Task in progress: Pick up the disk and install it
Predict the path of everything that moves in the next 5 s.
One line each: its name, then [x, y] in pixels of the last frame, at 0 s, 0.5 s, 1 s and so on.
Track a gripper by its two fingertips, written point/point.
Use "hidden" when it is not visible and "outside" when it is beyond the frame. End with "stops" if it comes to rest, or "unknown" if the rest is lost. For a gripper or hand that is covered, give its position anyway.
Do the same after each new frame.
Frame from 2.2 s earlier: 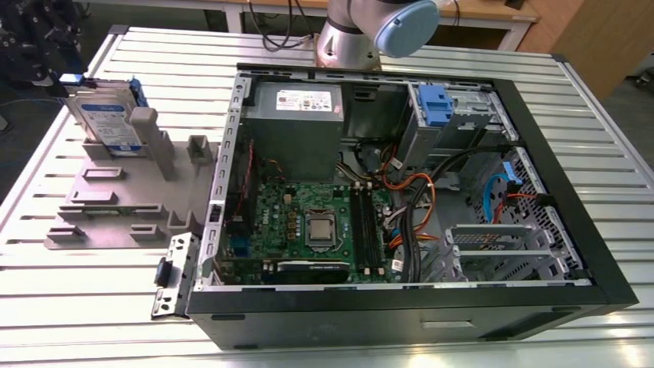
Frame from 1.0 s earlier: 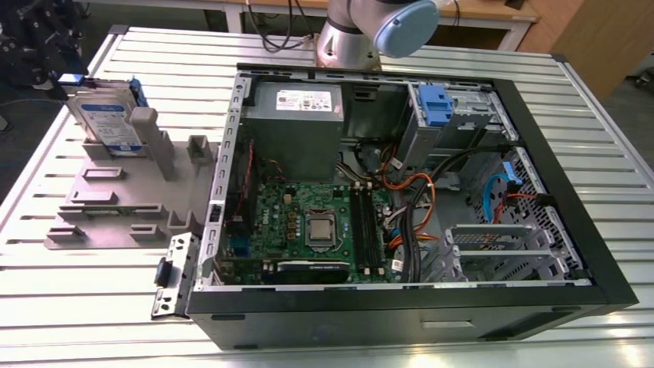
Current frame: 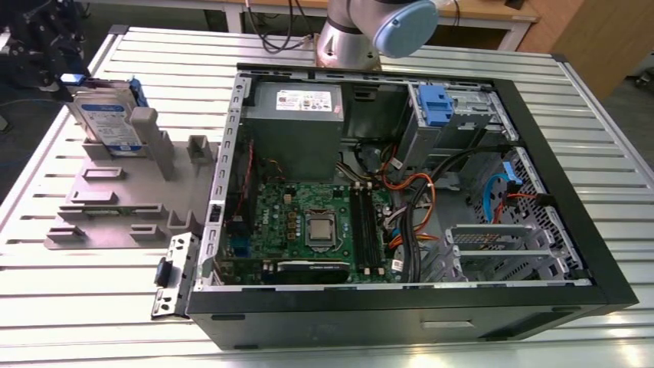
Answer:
gripper: [87, 82]/[70, 104] [85, 84]/[71, 104] [85, 86]/[71, 106] [86, 87]/[72, 107] [86, 88]/[73, 107] [86, 91]/[75, 107] stops

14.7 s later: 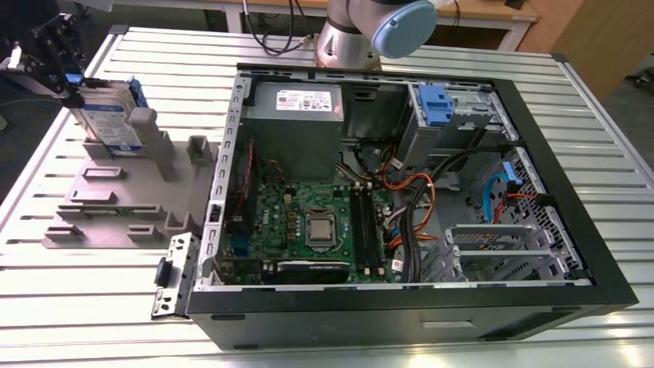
gripper: [87, 99]/[79, 111] [87, 99]/[79, 111] [87, 99]/[79, 111] [86, 97]/[78, 109] [85, 95]/[77, 107] [84, 93]/[76, 105] [83, 92]/[75, 104] [83, 92]/[75, 104] [81, 89]/[73, 101] stops

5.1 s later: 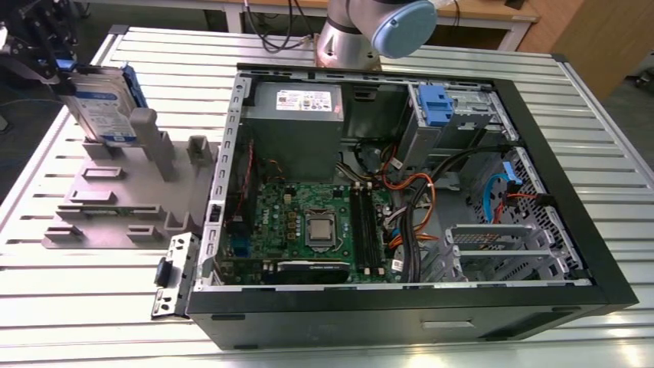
hard drive in blue caddy: [105, 105] [104, 103] [103, 100] [102, 98] [101, 96] [100, 94] stops
gripper: [79, 86]/[71, 97] [77, 82]/[68, 94] [75, 79]/[66, 91] [74, 77]/[65, 89] [72, 75]/[63, 86] [72, 74]/[63, 85] [71, 73]/[62, 85] stops

